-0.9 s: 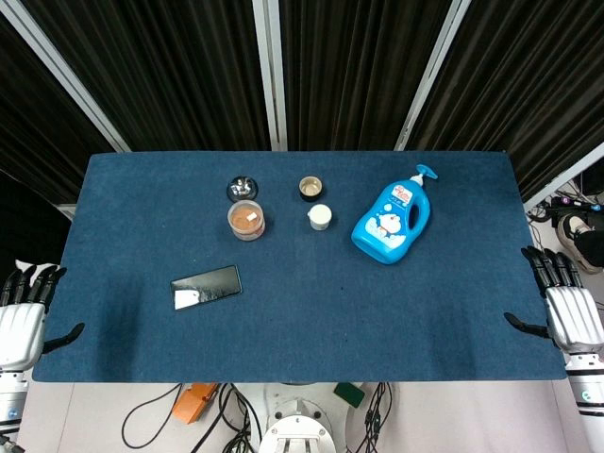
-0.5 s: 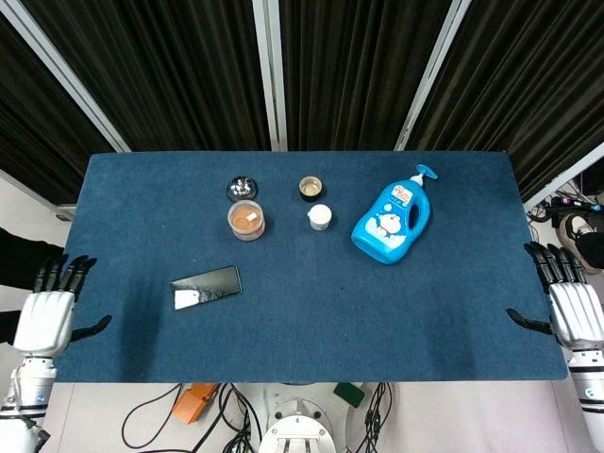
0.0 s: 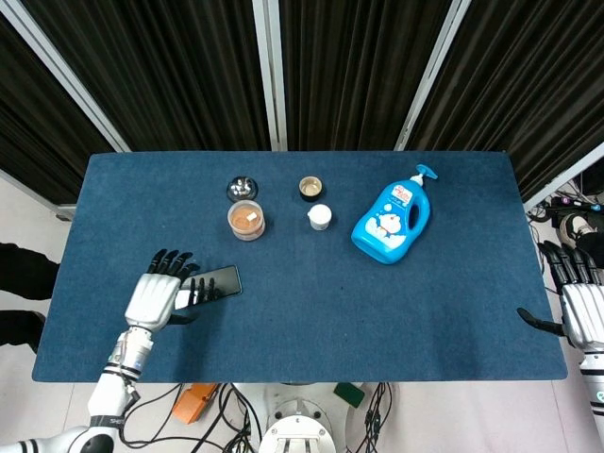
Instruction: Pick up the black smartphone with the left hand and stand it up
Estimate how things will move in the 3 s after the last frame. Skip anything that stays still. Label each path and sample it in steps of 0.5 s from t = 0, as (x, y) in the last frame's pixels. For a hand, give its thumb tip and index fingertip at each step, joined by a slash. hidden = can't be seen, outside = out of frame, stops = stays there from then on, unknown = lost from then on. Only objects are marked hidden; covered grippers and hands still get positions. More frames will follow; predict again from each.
left robot hand: (192, 319)/(191, 255) (204, 318)/(198, 260) (205, 314)/(196, 261) (199, 307)/(193, 260) (192, 301)/(189, 265) (196, 309)/(203, 277) (200, 295)/(207, 263)

